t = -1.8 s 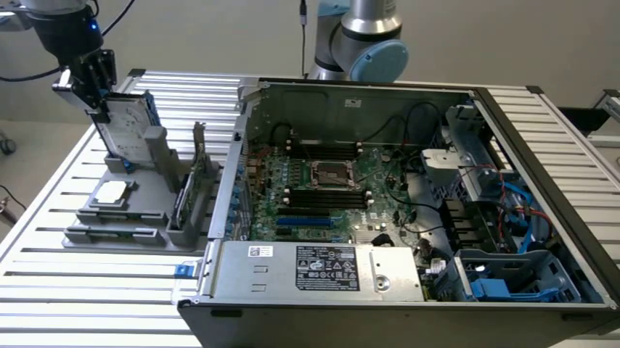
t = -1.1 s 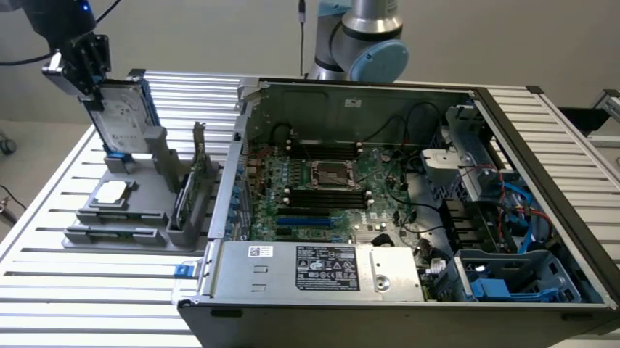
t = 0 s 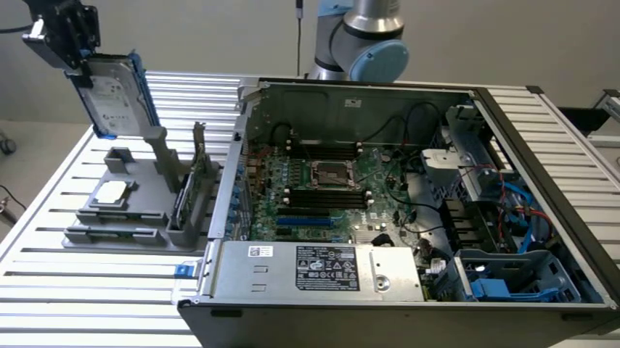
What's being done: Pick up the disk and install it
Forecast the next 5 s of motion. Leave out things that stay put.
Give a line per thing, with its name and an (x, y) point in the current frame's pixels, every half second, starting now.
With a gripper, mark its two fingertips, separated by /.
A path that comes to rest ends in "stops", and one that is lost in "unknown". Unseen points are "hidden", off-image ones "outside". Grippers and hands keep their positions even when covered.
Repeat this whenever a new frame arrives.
hard disk in blue caddy: (115, 97) (114, 85) (113, 74) (113, 64) (119, 58) (125, 52) (131, 45) (143, 44) (158, 44) (173, 44) (190, 46)
gripper: (95, 81)/(89, 88) (93, 69)/(86, 76) (91, 58)/(84, 65) (90, 46)/(83, 53) (91, 34)/(83, 41) (97, 28)/(89, 35) (107, 25)/(99, 32) (119, 24)/(112, 31) (133, 22)/(126, 30) (149, 21)/(142, 29) (166, 22)/(160, 30)

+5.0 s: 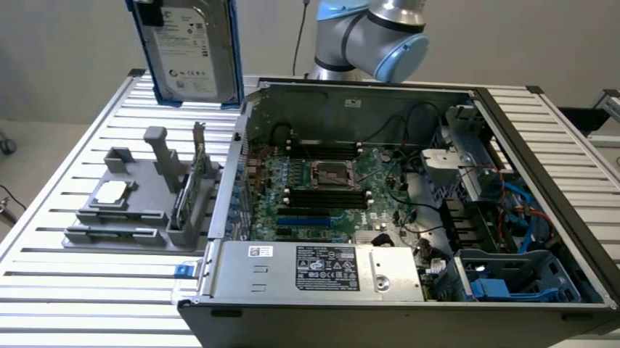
hard disk in blue caddy: (190, 46) (207, 49) (226, 52) (245, 55) (265, 59) (281, 63) (291, 67) (310, 72) (333, 76) (358, 80) (384, 85)
gripper: (166, 22)/(160, 30) (184, 25)/(179, 33) (202, 28)/(198, 36) (222, 31)/(218, 40) (242, 34)/(239, 43) (252, 39)/(250, 49) (265, 45)/(263, 55) (283, 51)/(282, 62) (306, 56)/(306, 67) (330, 60)/(331, 72) (355, 65)/(358, 77)

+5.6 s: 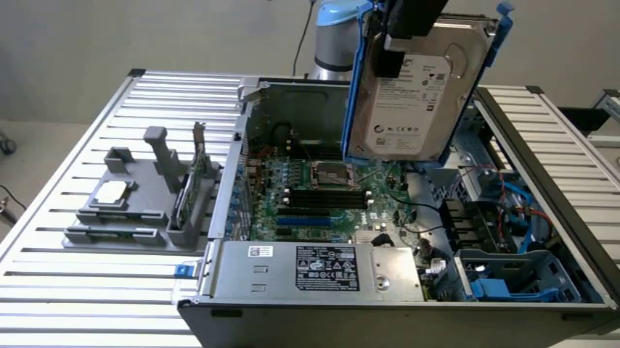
hard disk in blue caddy: (417, 91) (443, 97) (469, 104) (496, 110) (519, 119) (541, 129) (562, 139) (570, 152) (575, 167) (578, 179) (573, 187)
gripper: (386, 71)/(391, 83) (412, 77)/(418, 90) (436, 84)/(444, 98) (460, 91)/(470, 106) (483, 99)/(495, 114) (506, 107)/(519, 123) (526, 115)/(541, 132) (546, 125)/(562, 144) (558, 140)/(575, 160) (558, 151)/(575, 171) (553, 160)/(569, 180)

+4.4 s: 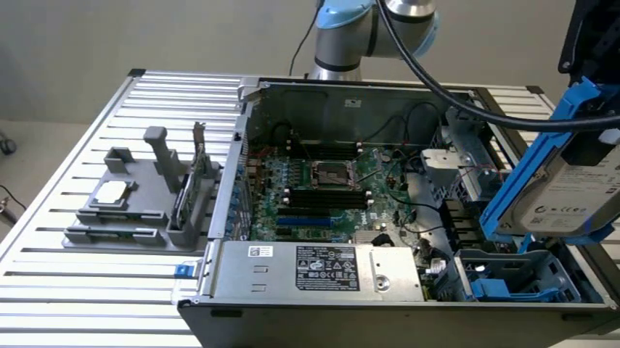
hard disk in blue caddy: (579, 178) (574, 186) (569, 193) (564, 201) (559, 209) (557, 213) (555, 215) (552, 217) (548, 221) (546, 223) (543, 226)
gripper: (559, 149)/(576, 169) (554, 158)/(570, 178) (549, 166)/(565, 186) (545, 174)/(560, 194) (542, 181)/(556, 201) (539, 186)/(553, 205) (539, 186)/(553, 206) (536, 190)/(549, 210) (531, 194)/(545, 214) (529, 197)/(542, 217) (527, 199)/(540, 219)

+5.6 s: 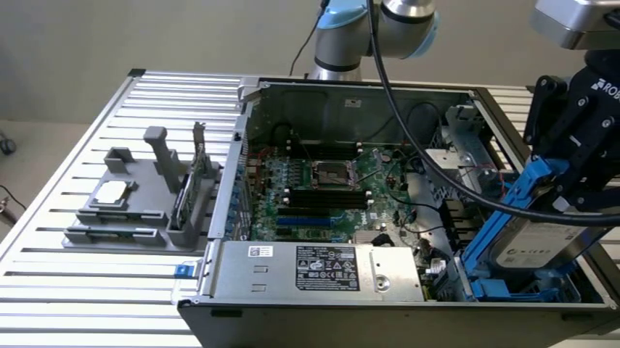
hard disk in blue caddy: (541, 229) (540, 231) (537, 233) (535, 235) (533, 237) (531, 239) (526, 244) (516, 256) (508, 266) (503, 272) (499, 279)
gripper: (525, 202)/(538, 221) (524, 204)/(536, 223) (521, 207)/(534, 226) (519, 208)/(531, 227) (516, 209)/(528, 228) (514, 210)/(525, 229) (512, 212)/(524, 231) (511, 213)/(522, 232) (509, 211)/(523, 236) stops

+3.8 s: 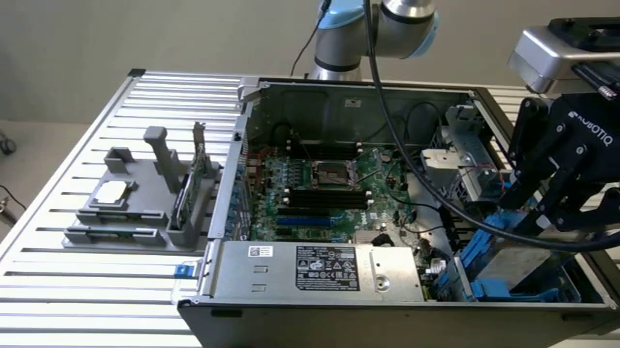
hard disk in blue caddy: (510, 263) (505, 270) (500, 276) (496, 283) (492, 288) stops
gripper: (509, 211)/(524, 235) (508, 212)/(523, 237) (509, 213)/(524, 238) (515, 220)/(523, 233) (523, 224)/(527, 231) stops

